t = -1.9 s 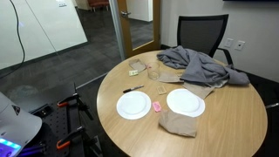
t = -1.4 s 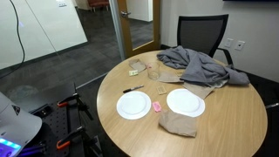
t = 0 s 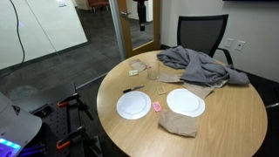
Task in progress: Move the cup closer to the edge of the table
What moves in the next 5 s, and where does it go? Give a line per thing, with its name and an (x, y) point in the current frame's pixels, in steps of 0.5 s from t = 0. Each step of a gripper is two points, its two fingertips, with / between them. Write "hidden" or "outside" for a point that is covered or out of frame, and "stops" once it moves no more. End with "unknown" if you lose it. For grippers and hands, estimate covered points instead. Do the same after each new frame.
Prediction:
clear glass cup: (153, 71) (153, 71) (153, 71) (153, 71) (153, 71) (153, 71) (153, 71) (153, 71) (153, 71) (152, 69) (148, 67)
gripper: (143, 30)/(141, 24) (148, 43)/(145, 36) (153, 54)/(150, 46) (153, 64)/(151, 55) (150, 71)/(149, 63) (150, 73)/(149, 65) (152, 73)/(151, 65) (154, 76)/(153, 70) (155, 74)/(154, 73) (154, 73)/(154, 72) (150, 69)/(150, 69)

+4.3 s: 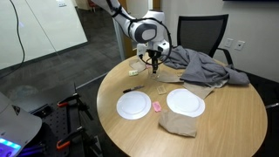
clear glass cup: (153, 70) (149, 68) (145, 66) (142, 66) (138, 66) (131, 67) (125, 68) (120, 71) (118, 73) (118, 74) (118, 75)
gripper: (154, 73)/(154, 72) (152, 71)/(152, 70) (145, 68)/(145, 68) (142, 68)/(142, 68) (141, 68)/(140, 68) (135, 69)/(135, 69) (127, 70)/(126, 70) (122, 73)/(122, 72) (119, 75)/(119, 74) (119, 75)/(119, 75) (120, 77)/(120, 76)

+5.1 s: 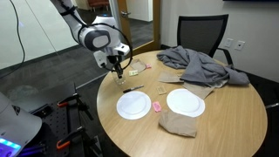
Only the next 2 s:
gripper: (121, 77)/(120, 76) (122, 76)/(119, 71) (124, 67)/(119, 61) (123, 56)/(119, 50) (122, 52)/(118, 45)

